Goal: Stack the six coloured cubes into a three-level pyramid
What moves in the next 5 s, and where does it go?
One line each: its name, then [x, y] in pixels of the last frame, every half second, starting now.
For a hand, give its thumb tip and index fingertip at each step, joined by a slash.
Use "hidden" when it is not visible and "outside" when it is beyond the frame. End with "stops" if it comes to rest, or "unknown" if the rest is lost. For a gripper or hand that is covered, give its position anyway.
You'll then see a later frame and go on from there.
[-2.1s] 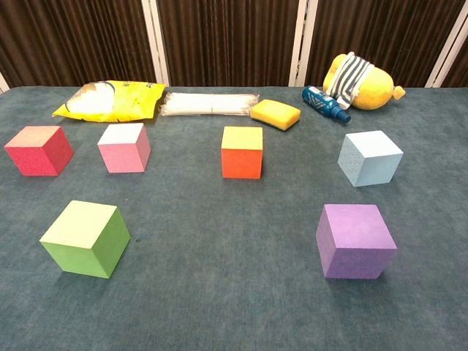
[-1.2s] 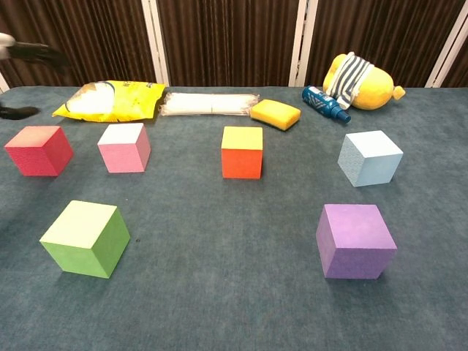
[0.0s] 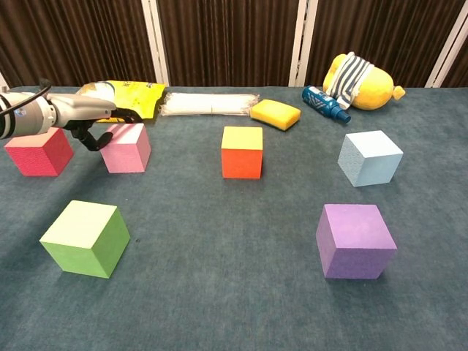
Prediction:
pink cube: [125, 148] [125, 148] [129, 147] [160, 145] [202, 144] [210, 149] stops
left robot hand: [111, 135]/[140, 121] [107, 141]/[138, 104] [116, 150]/[143, 116] [149, 152]/[176, 119] [190, 152]/[219, 118] [202, 155]/[229, 123] [201, 157]/[228, 126] [202, 157]/[229, 125] [201, 156]/[230, 121] [184, 144]/[215, 106] [114, 107]/[147, 57]

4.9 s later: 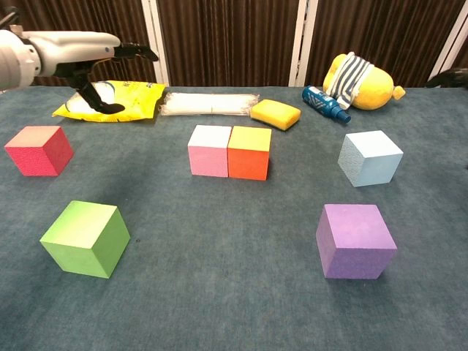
light blue cube: [369, 158] [369, 158] [368, 158] [339, 148] [299, 150] [290, 155] [288, 152] [284, 153] stops
left robot hand: [124, 108]/[157, 60] [74, 102]/[107, 46] [67, 110]/[101, 53] [70, 110]/[105, 53] [67, 110]/[102, 53] [68, 114]/[102, 57] [69, 116]/[103, 60] [68, 116]/[102, 61] [70, 119]/[104, 63] [66, 119]/[101, 64] [63, 120]/[97, 65]
right robot hand: [466, 167]/[427, 85] [391, 166]/[358, 108] [377, 173]/[359, 132] [346, 162]/[334, 120] [303, 165]/[298, 123] [292, 169]/[287, 128] [290, 167]/[286, 126] [286, 168]/[282, 127] [288, 169]/[279, 123] [321, 150]/[307, 102] [327, 143]/[314, 96]

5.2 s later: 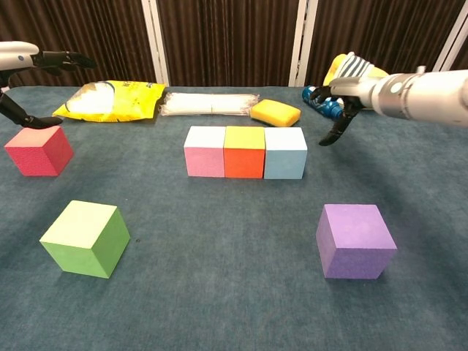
pink cube: [205, 151] [197, 151] [188, 151] stops
orange cube: [244, 152] [236, 152] [226, 152] stops
light blue cube: [284, 153] [275, 154] [265, 154] stops
red cube: [40, 151] [40, 151] [40, 151] [40, 151] [40, 151] [43, 148] [83, 127] [139, 101] [180, 97] [195, 112] [197, 116]
left robot hand: [62, 121]/[96, 67] [58, 122]/[91, 69] [42, 128]/[71, 76] [13, 143]/[40, 94] [14, 156]/[41, 114] [29, 151]/[54, 117] [71, 128]/[91, 96] [129, 102]/[146, 69] [174, 99]/[190, 66] [192, 114]/[206, 82] [195, 118]/[208, 86]
right robot hand: [320, 144]/[309, 99] [299, 148]/[288, 103] [332, 128]/[319, 76] [421, 88]/[401, 21] outside outside outside outside outside outside outside

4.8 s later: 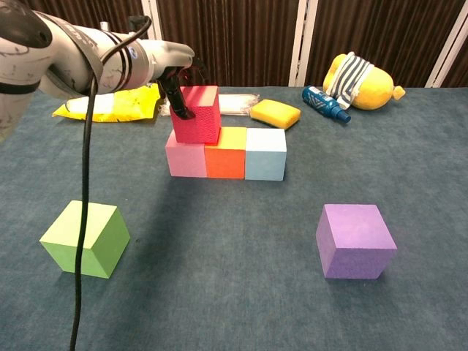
left robot hand: [194, 116]/[207, 85] [196, 120]/[208, 88] [199, 121]/[212, 88] [201, 121]/[214, 88] [202, 122]/[215, 88] [202, 125]/[215, 85] [200, 124]/[215, 81] [191, 108]/[209, 59] [176, 96]/[201, 45] [106, 92]/[131, 37] [48, 107]/[72, 48]
right robot hand: outside outside outside outside outside outside outside outside outside [450, 207]/[393, 118] [407, 241]/[355, 153]

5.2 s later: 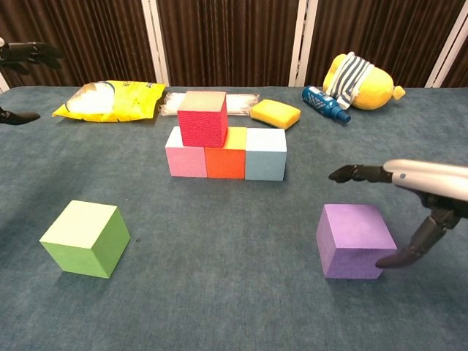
purple cube: [354, 241] [354, 241] [355, 189] [305, 116] [269, 107] [255, 117] [249, 118] [246, 119] stops
left robot hand: [39, 116]/[63, 56] [34, 124]/[61, 64] [34, 118]/[59, 57] [32, 116]/[56, 53] [30, 119]/[52, 56] [30, 121]/[51, 59] [31, 124]/[53, 62] [32, 127]/[54, 65] [33, 128]/[55, 68] [33, 130]/[56, 71] [33, 132]/[56, 72]
right robot hand: [377, 264]/[330, 177] [366, 270]/[331, 200] [360, 208]/[340, 144] [308, 129]/[298, 79] [270, 117]/[268, 76] [255, 127]/[254, 88] [250, 129]/[247, 90] [246, 130]/[243, 91] stops

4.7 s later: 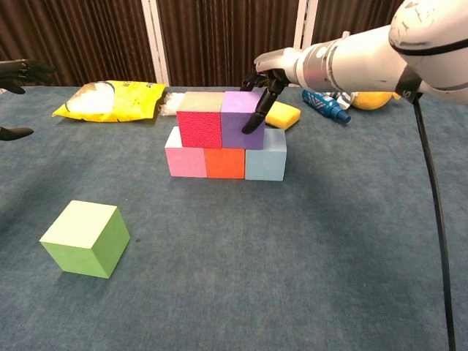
green cube: [86, 239] [86, 239] [86, 239] [86, 239] [86, 239] [87, 239] [88, 239] [88, 239] [95, 235] [112, 81] [173, 47]
left robot hand: [33, 131]/[56, 71] [34, 133]/[56, 73] [24, 125]/[46, 64] [8, 135]/[36, 72] [1, 200]/[57, 138] [36, 236]/[98, 177] [45, 242]/[107, 186] [42, 253]/[106, 188] [76, 243]/[119, 199] [92, 79]/[117, 39] [162, 41]/[182, 8]
right robot hand: [244, 131]/[241, 91] [245, 133]/[242, 91] [260, 115]/[251, 64] [317, 94]/[300, 28] [403, 97]/[373, 20] [425, 106]/[395, 27] [428, 110]/[399, 33] [427, 113]/[399, 37] [434, 111]/[407, 36] [462, 83]/[451, 13] outside

